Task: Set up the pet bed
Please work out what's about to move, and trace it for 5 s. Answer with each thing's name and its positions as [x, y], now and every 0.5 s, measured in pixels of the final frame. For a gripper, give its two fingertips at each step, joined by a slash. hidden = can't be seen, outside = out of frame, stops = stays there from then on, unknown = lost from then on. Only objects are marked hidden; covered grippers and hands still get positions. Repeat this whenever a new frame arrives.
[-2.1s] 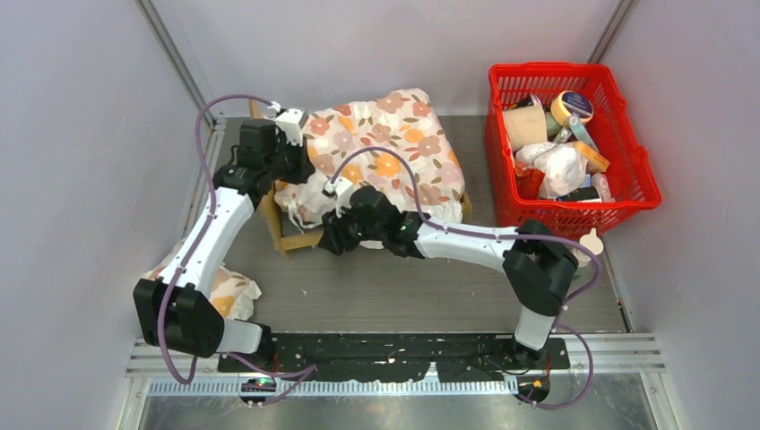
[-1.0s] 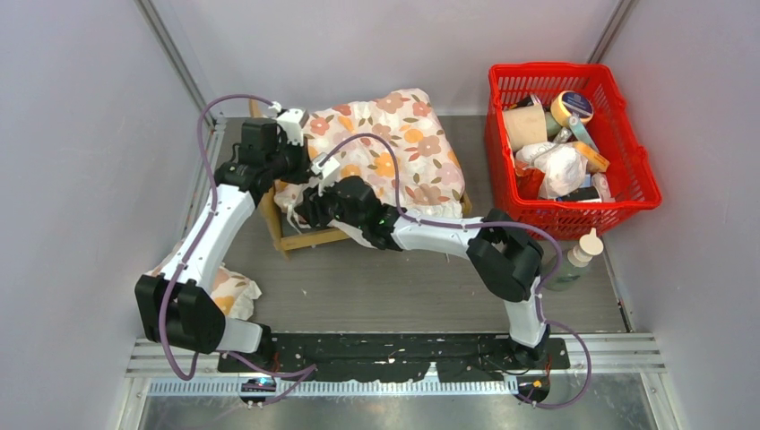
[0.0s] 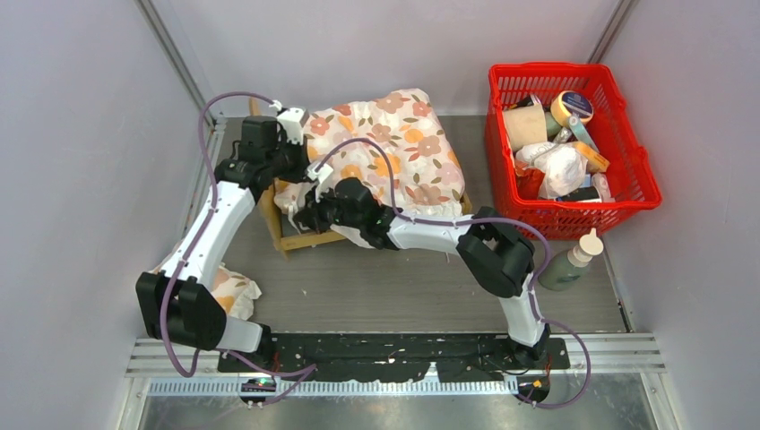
robot's left gripper: [314, 170]/[314, 170] [314, 173]/[314, 173] [314, 173]/[314, 173] [308, 183]/[313, 184] [312, 195]/[328, 211] [340, 220]/[347, 241] [341, 224]/[347, 243] [346, 239]/[346, 241] [353, 231]/[353, 233] stops
robot's right gripper: [295, 219]/[296, 219] [289, 239]/[291, 236] [285, 286]/[292, 278] [316, 277]/[328, 269] [352, 277]/[364, 271] [368, 276]/[381, 270] [381, 273]/[394, 267] [378, 276]/[392, 270] [337, 277]/[351, 264] [320, 256]/[338, 242] [317, 240]/[325, 234]

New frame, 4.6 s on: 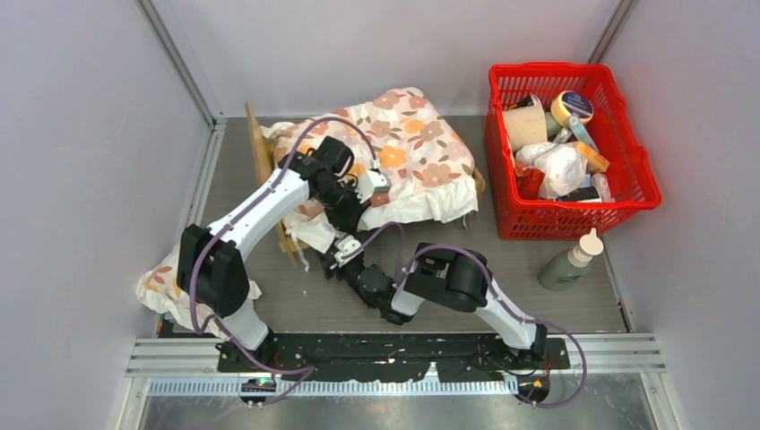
robot's left gripper: [355, 229]/[356, 232] [356, 228]/[357, 230] [357, 228]/[358, 230] [360, 218]/[366, 228] [331, 206]/[342, 215] [309, 262]/[323, 264] [313, 263]/[327, 264] [329, 268]/[337, 281] [332, 271]/[337, 285] [321, 256]/[333, 268] [293, 253]/[315, 255]
robot's right gripper: [318, 249]/[336, 236] [318, 238]/[319, 238] [335, 271]/[335, 271] [332, 278]/[332, 278] [332, 290]/[332, 290] [342, 295]/[342, 294] [342, 293]/[343, 293] [337, 279]/[337, 278] [334, 279]/[335, 279] [348, 283]/[351, 280] [346, 300]/[357, 290]

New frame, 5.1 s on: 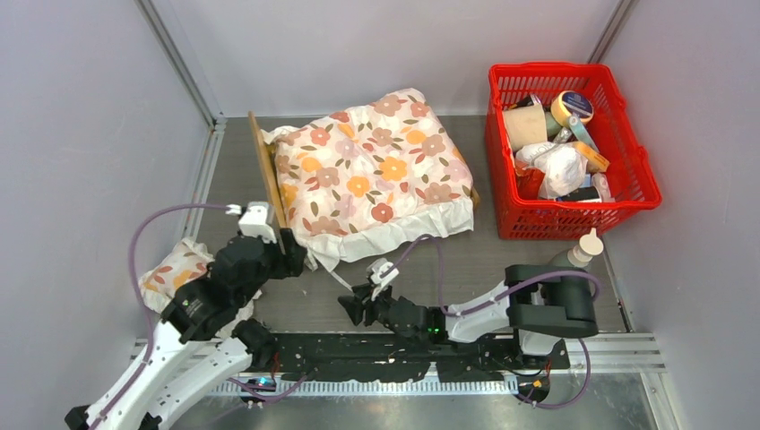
robot's left gripper: [283, 247]/[307, 248] [256, 242]/[282, 238] [267, 250]/[292, 247] [269, 252]/[293, 249] [264, 251]/[290, 248] [266, 250]/[292, 247] [265, 250]/[292, 246] [281, 254]/[302, 253] [305, 248]/[319, 260] [313, 249]/[323, 263] [318, 249]/[325, 266]
robot's right gripper: [340, 297]/[352, 287] [310, 274]/[325, 264] [321, 261]/[322, 261] [343, 255]/[345, 254] [357, 267]/[366, 262] [338, 289]/[347, 281] [337, 285]/[338, 285] [337, 270]/[337, 270] [336, 258]/[336, 257] [331, 256]/[331, 256] [330, 260]/[330, 259]

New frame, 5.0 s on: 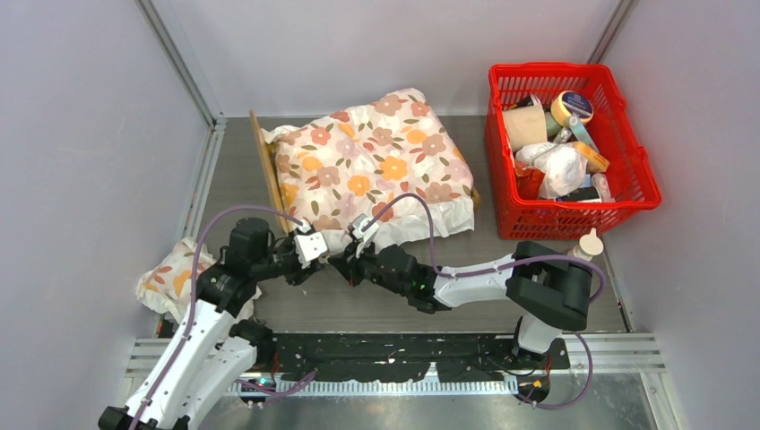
robot's left gripper: [318, 249]/[325, 266] [319, 252]/[325, 270] [323, 253]/[328, 269] [329, 258]/[329, 258] [333, 259]/[333, 259] [333, 258]/[333, 258] [332, 256]/[332, 256] [311, 228]/[324, 238] [276, 227]/[297, 225] [278, 242]/[294, 242] [290, 256]/[304, 255]
robot's right gripper: [330, 259]/[330, 258] [329, 260]/[329, 260] [330, 261]/[330, 261] [330, 263]/[330, 262] [343, 262]/[354, 252] [335, 271]/[344, 260] [321, 260]/[330, 250] [329, 259]/[330, 259] [326, 267]/[326, 267] [324, 268]/[324, 268] [317, 271]/[317, 270]

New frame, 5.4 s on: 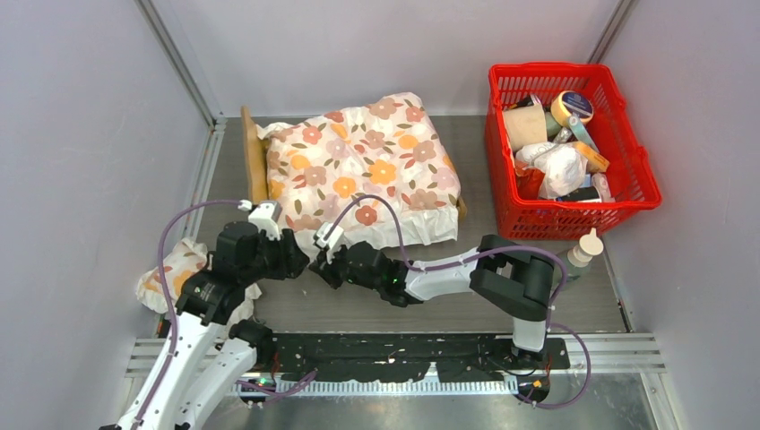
robot's left gripper: [294, 257]/[309, 258] [285, 262]/[301, 259] [286, 271]/[300, 265] [294, 274]/[302, 270] [306, 267]/[314, 261] [291, 252]/[297, 246] [268, 252]/[279, 245] [255, 229]/[266, 222] [268, 240]/[277, 233] [295, 264]/[305, 257] [304, 254]/[314, 248]
robot's right gripper: [310, 267]/[311, 267] [320, 267]/[320, 266] [325, 262]/[325, 261] [325, 266]/[326, 266] [316, 254]/[316, 254] [314, 244]/[315, 244] [320, 245]/[321, 245] [300, 226]/[301, 226] stops

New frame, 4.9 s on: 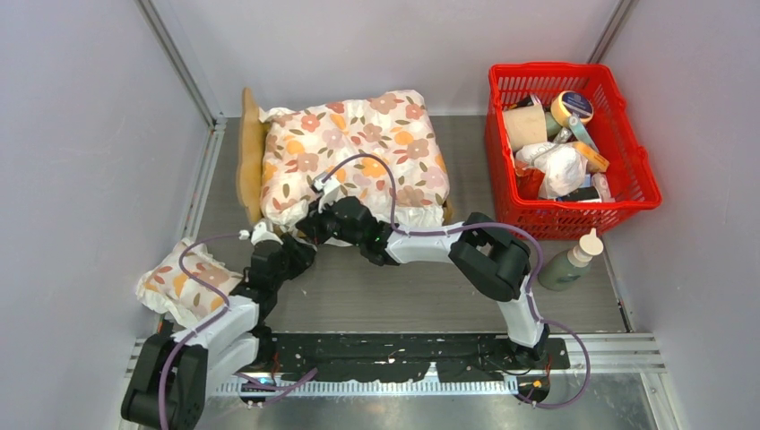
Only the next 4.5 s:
robot's left gripper: [302, 257]/[313, 250] [312, 252]/[313, 252] [298, 249]/[298, 249] [285, 259]/[285, 259] [268, 246]/[268, 246] [286, 262]/[298, 254] [284, 268]/[299, 258] [289, 259]/[297, 254] [291, 251]/[291, 250] [278, 252]/[278, 252]

